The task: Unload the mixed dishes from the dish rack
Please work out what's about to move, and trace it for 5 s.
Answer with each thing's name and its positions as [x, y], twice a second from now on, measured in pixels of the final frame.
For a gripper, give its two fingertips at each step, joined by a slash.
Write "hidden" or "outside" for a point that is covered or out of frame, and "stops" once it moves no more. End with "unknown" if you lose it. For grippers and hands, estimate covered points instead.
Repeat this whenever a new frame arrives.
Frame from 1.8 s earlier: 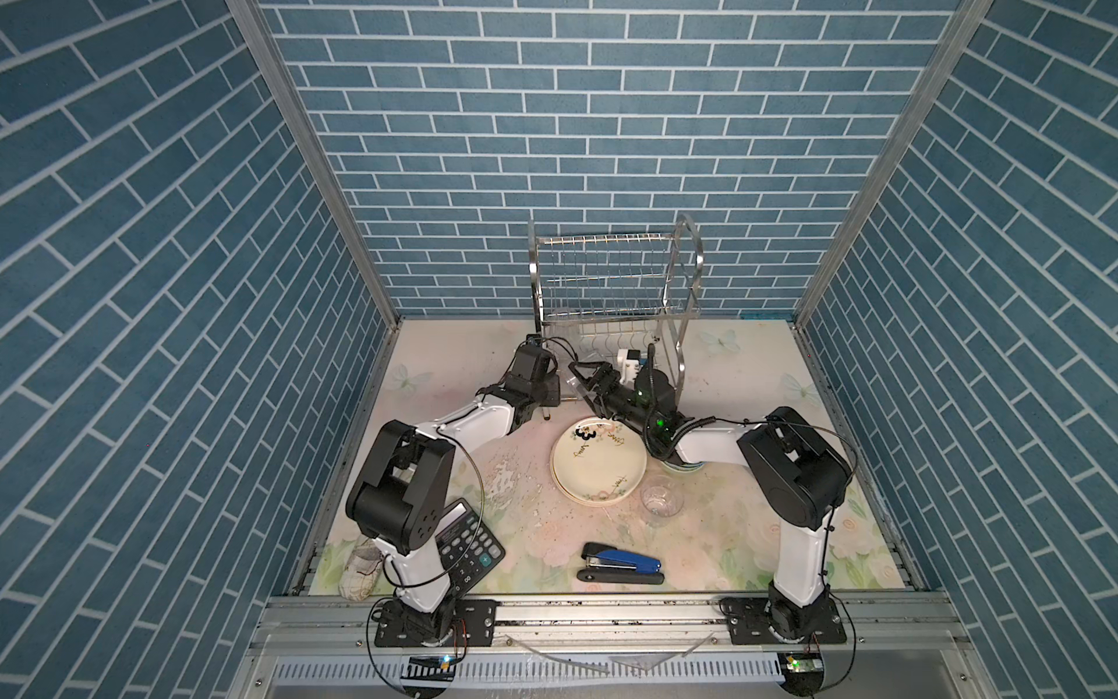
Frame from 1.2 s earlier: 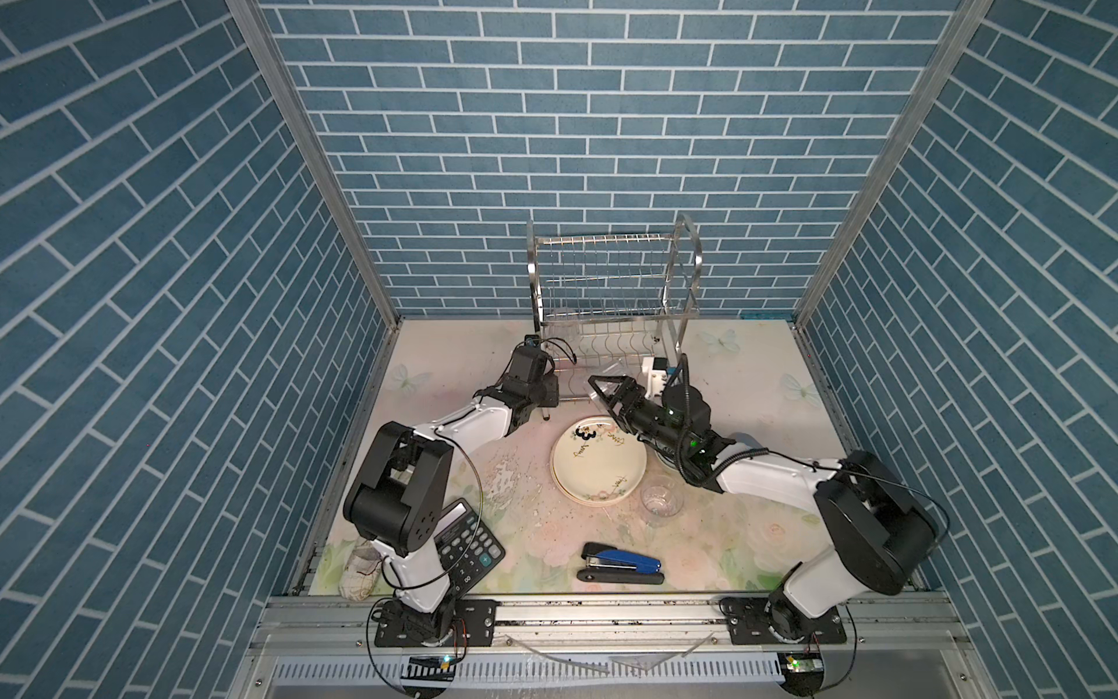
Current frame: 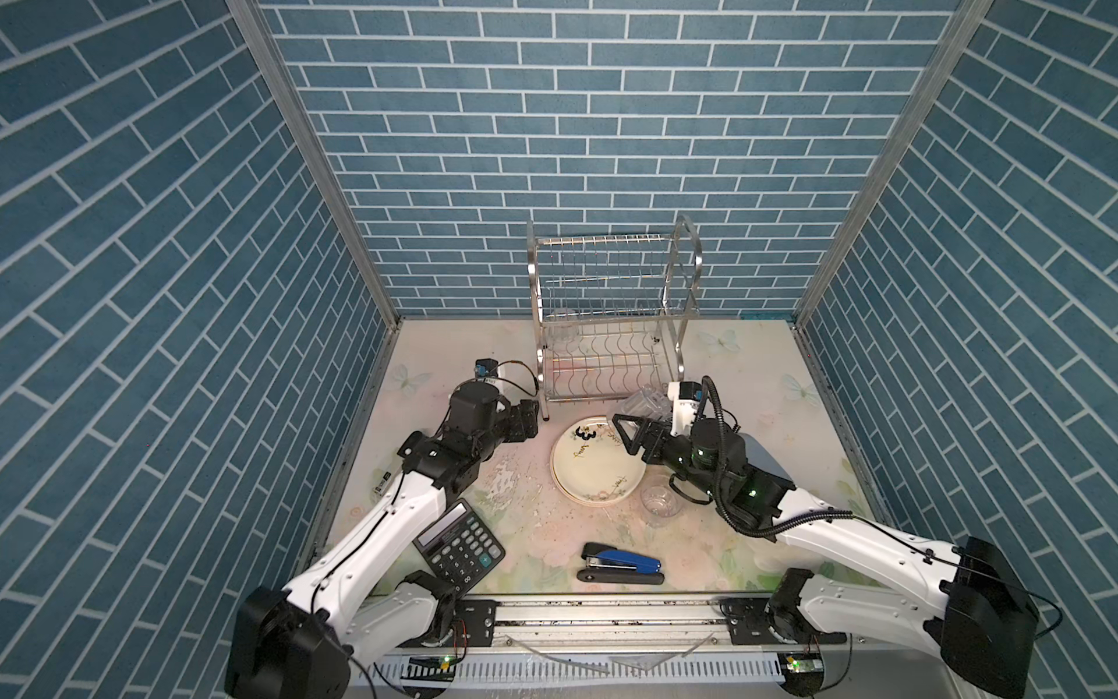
clear glass cup: [643, 412] [635, 409] [628, 406] [621, 401] [621, 390] [622, 384] [621, 377] [618, 372] [617, 374] [612, 381] [602, 403]
robot's left gripper: [503, 406]/[537, 404] [509, 419]/[548, 420] [539, 428]/[568, 434] [575, 434]/[602, 447] [596, 429]/[619, 443] [610, 414]/[623, 423] [622, 404]/[628, 409] [625, 399]/[628, 401] [626, 400]/[628, 402] [618, 408]/[621, 410] [596, 419]/[598, 421]
robot's right gripper: [615, 418]/[640, 422] [610, 425]/[636, 423] [602, 426]/[626, 420] [597, 406]/[608, 409] [596, 394]/[600, 404] [602, 391]/[605, 400] [601, 385]/[601, 396] [603, 379]/[600, 393] [609, 378]/[605, 391] [641, 380]/[640, 394] [667, 396]/[688, 406]

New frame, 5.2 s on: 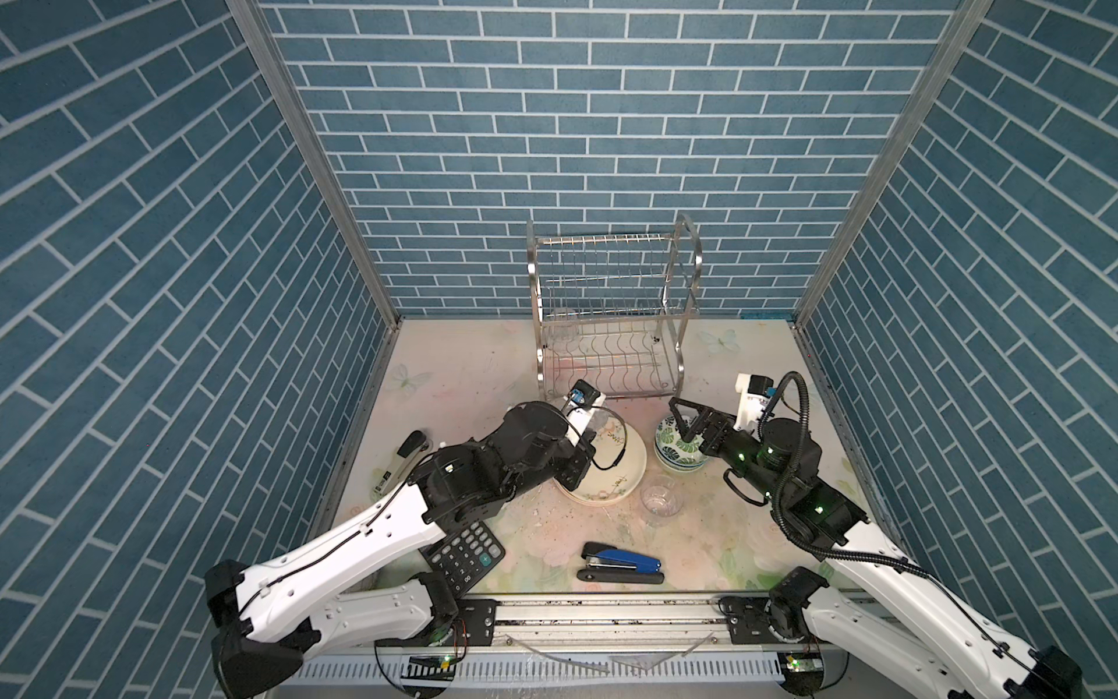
clear glass cup: [596, 418] hidden hidden hidden [538, 442] stops
robot's left gripper: [592, 434]/[595, 436] [591, 482]/[593, 484] [564, 489]/[566, 491] [542, 459]/[544, 460] [548, 449]/[551, 450] [549, 448]/[551, 449] [544, 446]/[557, 450] [529, 427]/[558, 433] [513, 415]/[555, 420] [518, 399]/[558, 404] [527, 383]/[555, 385]
robot's right gripper: [673, 401]/[700, 410] [684, 413]/[718, 422] [689, 414]/[723, 424] [690, 416]/[724, 426] [689, 423]/[724, 430] [687, 424]/[723, 430] [684, 425]/[721, 431] [661, 422]/[701, 419] [637, 430]/[677, 413] [612, 424]/[649, 405] [601, 410]/[638, 392]

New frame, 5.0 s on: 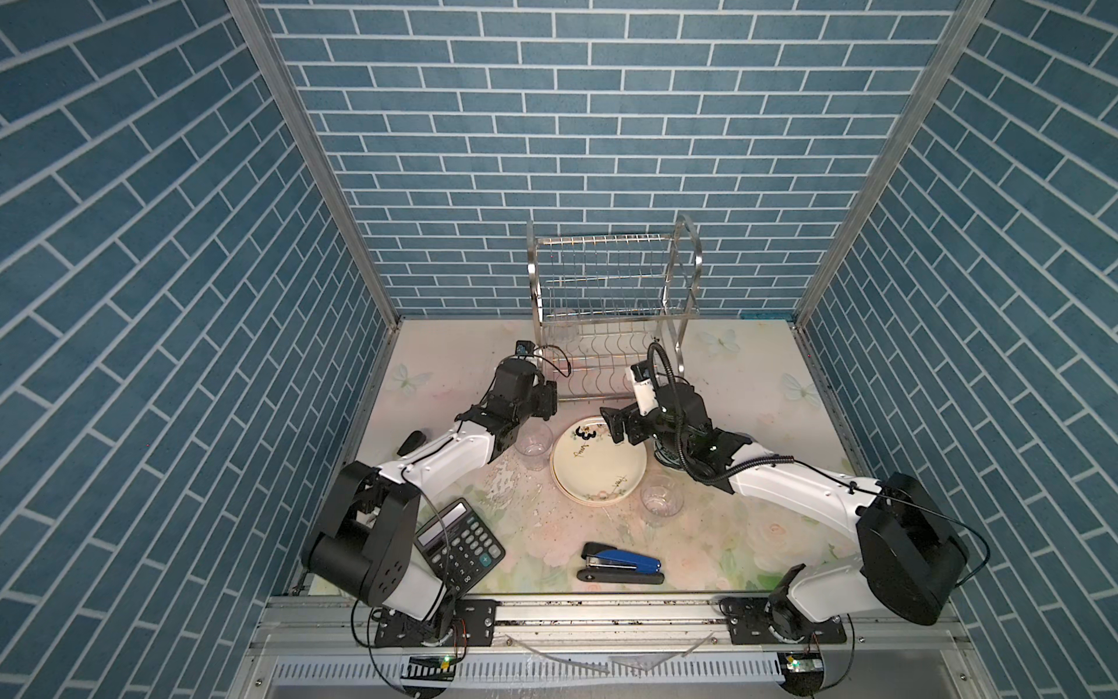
robot's right gripper: [601, 410]/[638, 392] [595, 402]/[633, 384] [595, 395]/[633, 378] [579, 385]/[615, 370] [569, 364]/[604, 351] [562, 354]/[596, 341] [556, 347]/[590, 335] [551, 332]/[585, 321] stops

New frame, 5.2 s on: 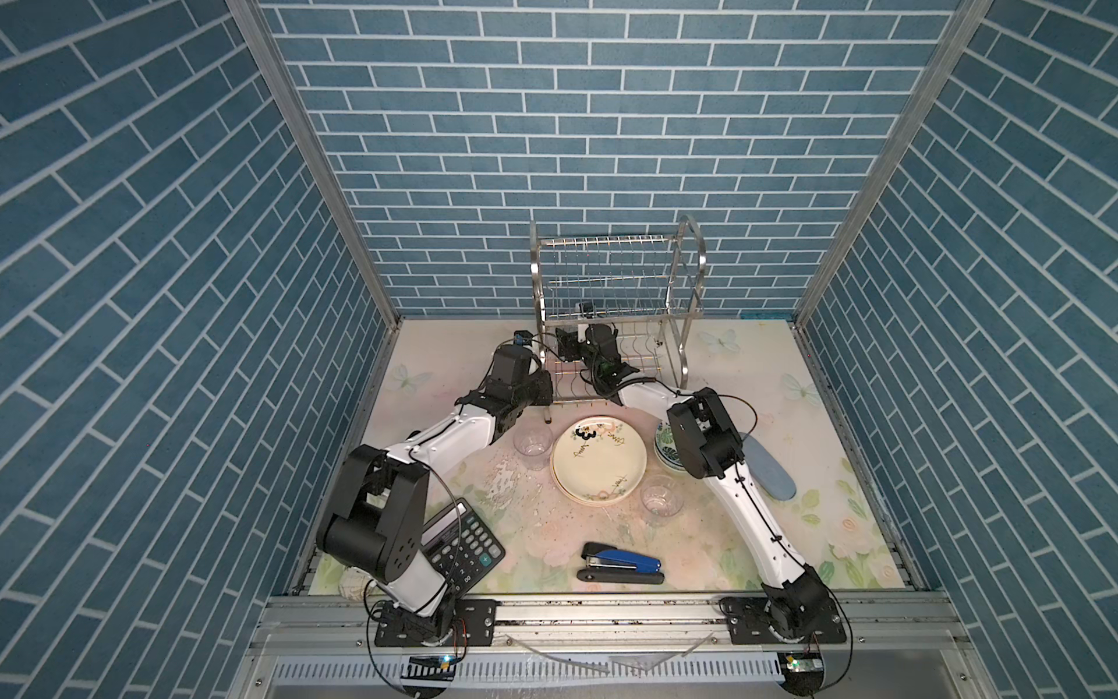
clear glass cup: [564, 330] [578, 337] [586, 340] [589, 341] [587, 341] [588, 343] [595, 346] [606, 355] [613, 368] [624, 382] [641, 393]
robot's left gripper: [543, 379]/[549, 379] [544, 382]/[550, 382] [545, 382]/[551, 383] [547, 383]/[552, 383] [546, 383]/[552, 383] [545, 383]/[551, 383] [544, 383]/[550, 383] [542, 382]/[549, 383] [524, 385]/[552, 385] [508, 388]/[541, 388] [526, 403]/[562, 408]
robot's right gripper: [557, 329]/[585, 324] [569, 331]/[596, 330] [576, 331]/[600, 336] [579, 330]/[600, 338] [568, 326]/[587, 335] [567, 333]/[585, 341] [570, 336]/[587, 343] [578, 347]/[595, 353] [584, 363]/[602, 368] [591, 377]/[609, 380] [606, 391]/[625, 393]

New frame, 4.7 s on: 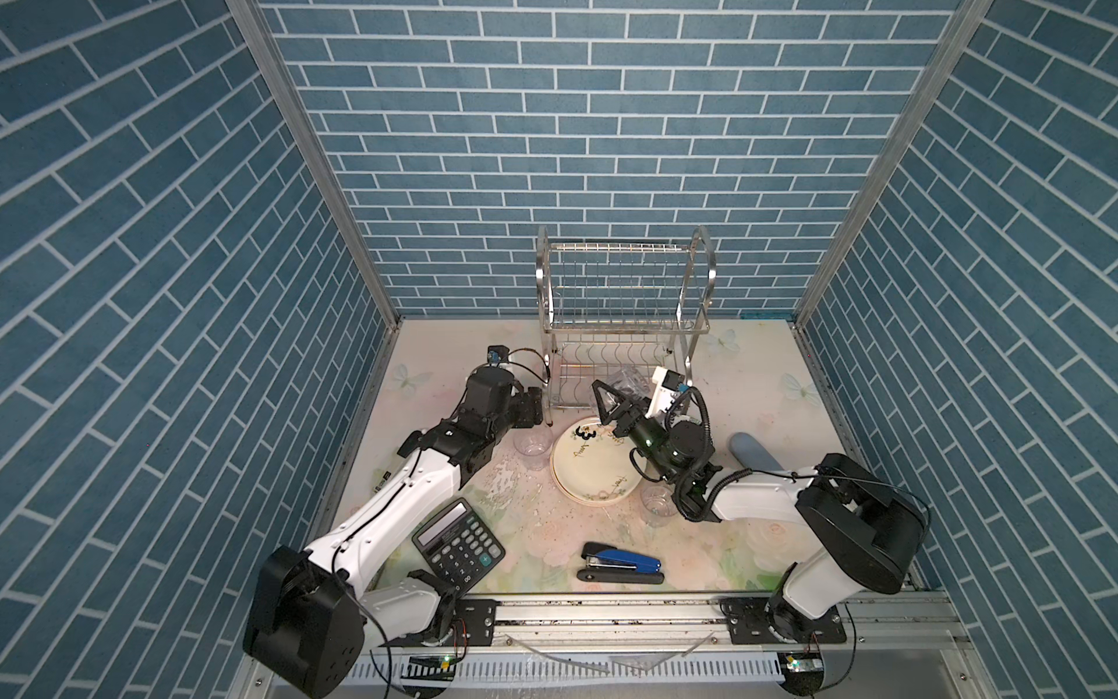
clear glass cup: [629, 388] [649, 396] [663, 403] [665, 404] [663, 400] [660, 395] [660, 389] [663, 381] stops
robot's left gripper: [507, 393]/[541, 393] [546, 416]/[582, 427] [584, 441]/[622, 465] [618, 433]/[657, 466] [626, 425]/[663, 457] [627, 418]/[651, 434] [639, 413]/[651, 421] [657, 408]/[665, 413] [667, 400]/[670, 403] stops
robot's right gripper: [596, 384]/[614, 386] [616, 396]/[635, 398] [636, 399]/[657, 404] [635, 401]/[651, 408] [635, 386]/[642, 396] [635, 383]/[639, 393] [635, 381]/[639, 391] [638, 373]/[638, 385] [643, 366]/[640, 379] stops

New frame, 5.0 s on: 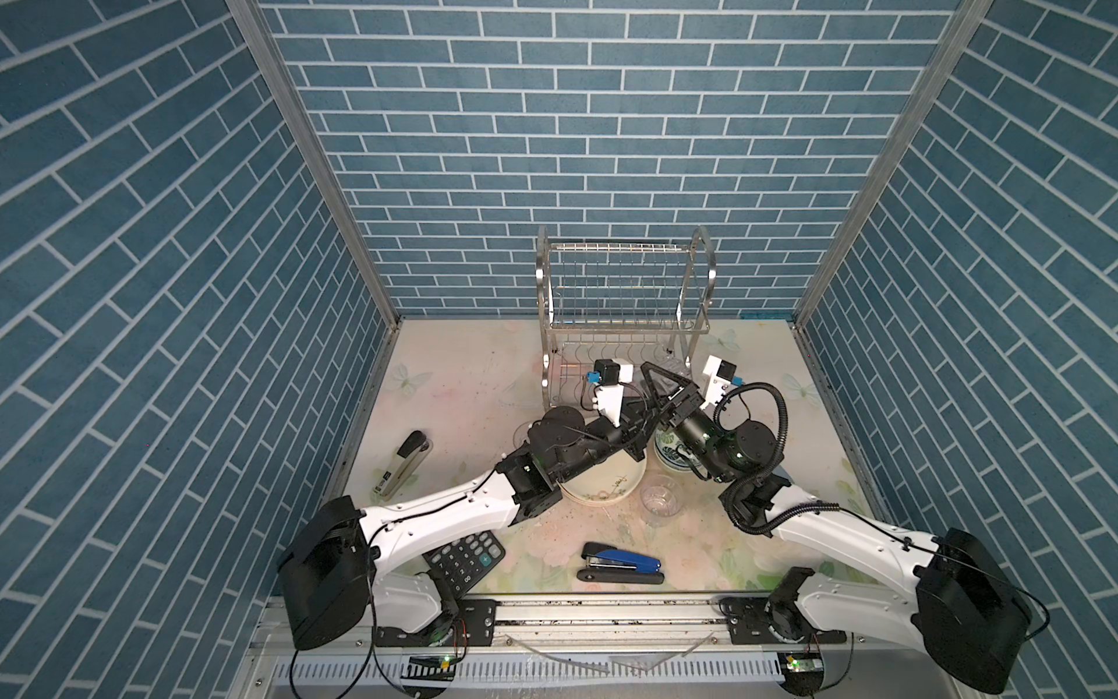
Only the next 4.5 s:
clear glass cup: [666, 374] [646, 386] [602, 407] hidden hidden hidden hidden [548, 507] stops
robot's left gripper: [667, 398]/[669, 399] [646, 405]/[648, 407] [603, 423]/[605, 425] [558, 477]/[561, 478] [548, 514]/[551, 516] [558, 522]/[561, 524] [563, 521]/[566, 523] [560, 514]/[574, 525] [560, 492]/[585, 510] [533, 457]/[578, 482]
robot's right gripper: [646, 364]/[643, 378] [673, 364]/[677, 374] [675, 368]/[688, 379] [676, 373]/[694, 385] [677, 374]/[697, 388] [678, 374]/[698, 388] [678, 374]/[698, 388] [680, 375]/[700, 389] [682, 375]/[702, 390] [680, 383]/[709, 398]

